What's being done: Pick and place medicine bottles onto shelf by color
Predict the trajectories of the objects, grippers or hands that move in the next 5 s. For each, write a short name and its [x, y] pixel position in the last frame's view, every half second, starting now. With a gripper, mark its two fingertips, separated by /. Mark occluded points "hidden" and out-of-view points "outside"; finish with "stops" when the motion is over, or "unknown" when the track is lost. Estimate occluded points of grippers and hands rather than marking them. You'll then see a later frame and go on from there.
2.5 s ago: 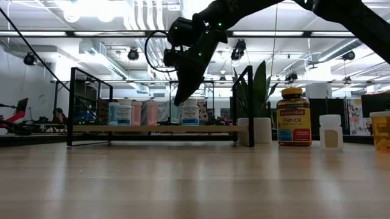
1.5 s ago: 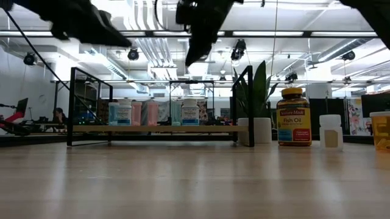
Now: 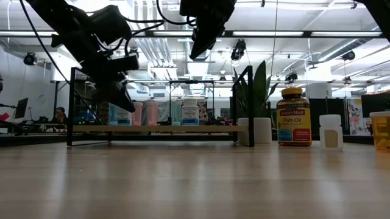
fish oil bottle with yellow cap: [294, 118] [294, 118] [294, 118] [294, 118] [294, 118] [294, 118] [292, 100] [283, 54] [247, 27] [212, 62] [205, 79]
robot's left gripper: [132, 109]/[132, 109] [136, 88]/[136, 88] [135, 55]/[135, 55] stops
robot's right gripper: [194, 55]/[193, 56] [210, 55]/[209, 57] [246, 43]/[246, 45] [283, 58]/[287, 59] [278, 81]/[291, 83] [282, 92]/[296, 92] [285, 90]/[294, 90] [278, 25]/[286, 31] outside/[254, 4] [204, 33]/[211, 37] [201, 78]/[207, 78]

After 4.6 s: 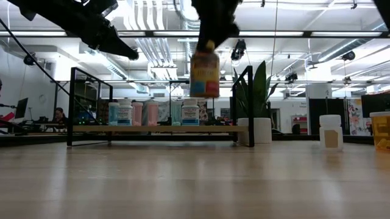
fish oil bottle with yellow cap: [205, 70] [205, 81] [206, 92] [207, 100] stops
small white bottle with tan label: [331, 133] [331, 133] [331, 133] [331, 133] [331, 133] [331, 133] [331, 133] [331, 133] [331, 133] [331, 133] [286, 111]
robot's left gripper: [136, 56]/[136, 56] [136, 56]/[136, 56] [137, 56]/[137, 56] [150, 14]/[150, 14] [169, 7]/[169, 7] [179, 11]/[179, 11] stops
robot's right gripper: [201, 47]/[207, 50] [201, 79]/[208, 78] [203, 78]/[210, 78] [216, 39]/[218, 42] [259, 12]/[252, 21] [307, 22]/[292, 38] [332, 34]/[322, 55] [338, 82]/[324, 84] [334, 114]/[324, 112] [328, 119]/[323, 118] [290, 93]/[285, 96]

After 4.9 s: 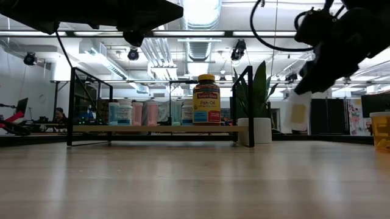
small white bottle with tan label: [299, 109] [234, 118] [210, 129] [203, 133] [204, 133] [204, 133] [204, 133] [204, 130] [192, 122] [174, 112] [159, 105]
robot's left gripper: [180, 13]/[180, 13] [181, 10]/[181, 10] [180, 9]/[180, 9] [181, 8]/[181, 8] [187, 38]/[187, 38] [203, 97]/[207, 98] [201, 114]/[207, 118] [202, 119]/[205, 122] [187, 61]/[188, 60] [155, 78]/[160, 79] [159, 96]/[163, 97]
robot's right gripper: [297, 91]/[292, 94] [233, 103]/[230, 103] [200, 121]/[199, 120] [207, 110]/[202, 109] [238, 49]/[229, 51] [258, 30]/[248, 34] [257, 35]/[248, 39] stops

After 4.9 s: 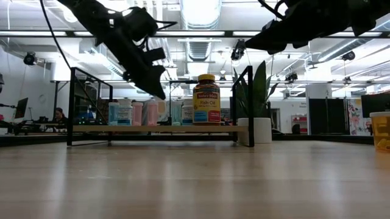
small white bottle with tan label: [159, 104] [161, 110] [162, 116] stops
robot's left gripper: [158, 95]/[162, 97] [160, 105]/[164, 106] [161, 108]/[164, 109] [161, 108]/[165, 109] [161, 102]/[166, 103] [185, 44]/[189, 39] [190, 28]/[193, 21] [188, 18]/[189, 6] [144, 70]/[145, 74] [153, 77]/[153, 77] [163, 79]/[163, 79]

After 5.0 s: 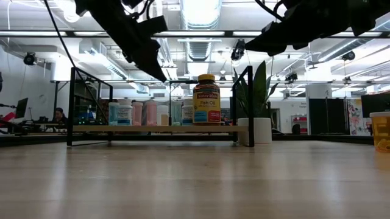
robot's left gripper: [163, 79]/[163, 79] [156, 83]/[156, 83] [151, 96]/[151, 96] [152, 99]/[152, 99] [155, 99]/[155, 99] [145, 95]/[145, 95] [139, 98]/[139, 98] [138, 101]/[138, 101] [138, 100]/[138, 101] [147, 81]/[147, 81] [165, 36]/[165, 36]
robot's right gripper: [256, 38]/[247, 43] [256, 38]/[247, 43] [257, 39]/[247, 43] [256, 39]/[247, 43] [256, 39]/[247, 43] [257, 39]/[247, 43] [257, 39]/[247, 43] [257, 39]/[247, 43] [257, 39]/[247, 43] [256, 34]/[247, 40] [281, 31]/[271, 47]

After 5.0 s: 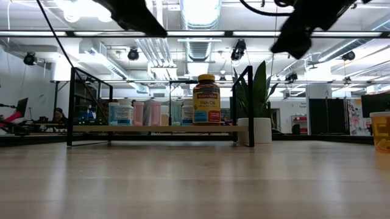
pink pill vial: hidden hidden hidden hidden [337, 99] [243, 55] [219, 79] [222, 94] [227, 103] [229, 108] [229, 100]
robot's left gripper: [165, 36]/[165, 36] [165, 28]/[165, 28] [168, 24]/[168, 24] [168, 24]/[168, 24] [169, 25]/[169, 25] [173, 23]/[173, 23] [162, 18]/[162, 18] [151, 12]/[151, 12] [145, 14]/[145, 14] stops
robot's right gripper: [281, 31]/[271, 47] outside outside outside outside [229, 35]/[228, 40] [221, 65]/[217, 67] [221, 99]/[219, 99] [227, 96]/[225, 97] [229, 102]/[227, 102] [228, 97]/[226, 97]

